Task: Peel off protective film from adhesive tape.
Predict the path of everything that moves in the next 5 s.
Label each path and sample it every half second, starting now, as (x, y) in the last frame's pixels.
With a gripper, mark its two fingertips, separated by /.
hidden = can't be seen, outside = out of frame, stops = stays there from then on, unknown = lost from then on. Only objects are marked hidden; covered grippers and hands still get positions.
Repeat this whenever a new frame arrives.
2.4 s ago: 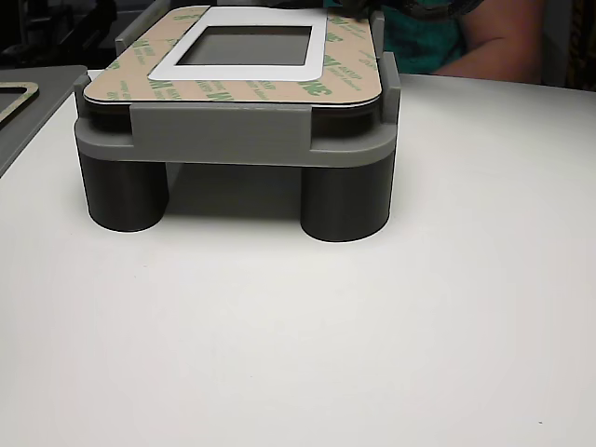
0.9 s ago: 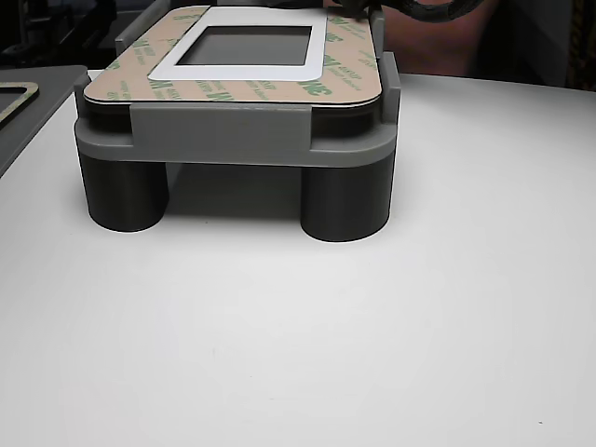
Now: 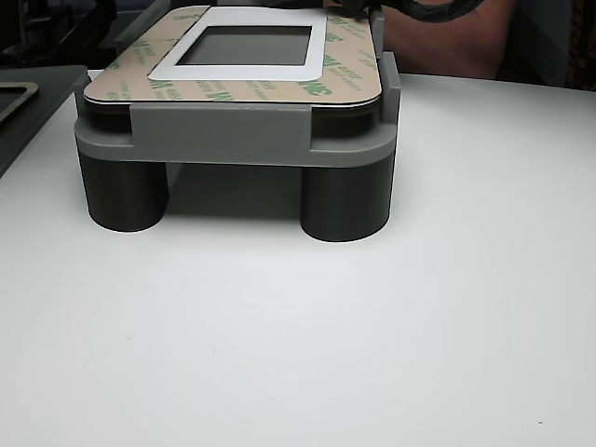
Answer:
left gripper: outside outside outside outside outside (214, 9)/(235, 9) (216, 13)/(235, 13) (218, 17)/(236, 16) (219, 20)/(236, 18) (218, 18)/(235, 16) (216, 16)/(234, 15)

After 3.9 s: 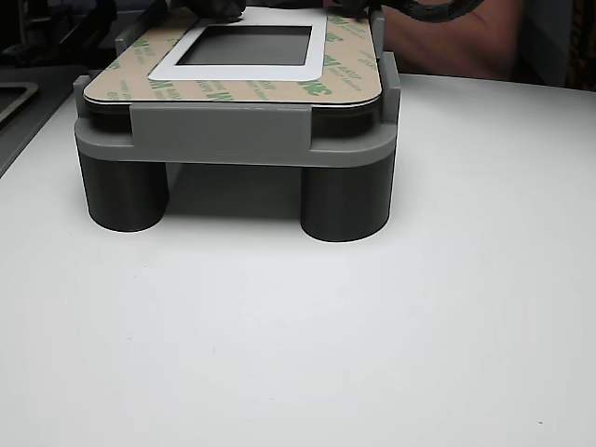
left gripper: (220, 20)/(237, 19) (218, 18)/(235, 17) (217, 16)/(234, 15) (215, 14)/(233, 13) (218, 18)/(234, 16) (219, 20)/(235, 18) (217, 20)/(232, 18) (214, 20)/(230, 17) (212, 19)/(228, 16) stops

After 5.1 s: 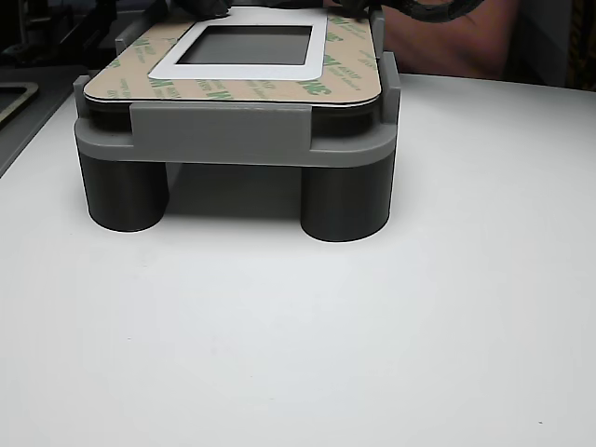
panel with tan 3M film and white window frame: (242, 55) (242, 55) (242, 55) (242, 55) (243, 63) (244, 68) stops
left gripper: (208, 18)/(223, 15) (207, 17)/(223, 14) (207, 16)/(223, 13) (207, 15)/(223, 12) (202, 12)/(218, 10) (198, 10)/(214, 8) (197, 9)/(213, 7) (195, 7)/(212, 6) (194, 6)/(210, 4) (194, 7)/(210, 6) (196, 14)/(212, 13)

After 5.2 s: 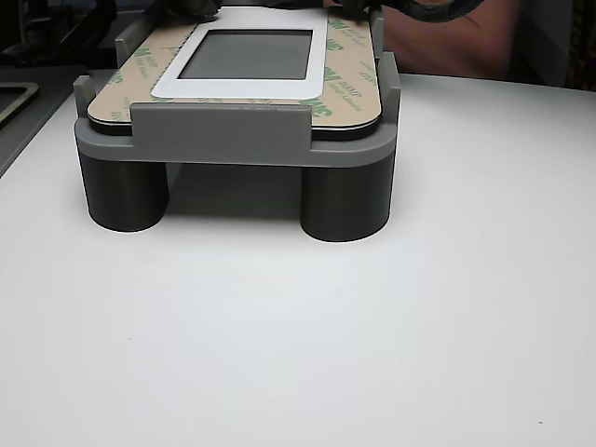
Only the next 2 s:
left gripper: (197, 17)/(213, 16) (203, 19)/(219, 17) (208, 21)/(224, 19) outside outside

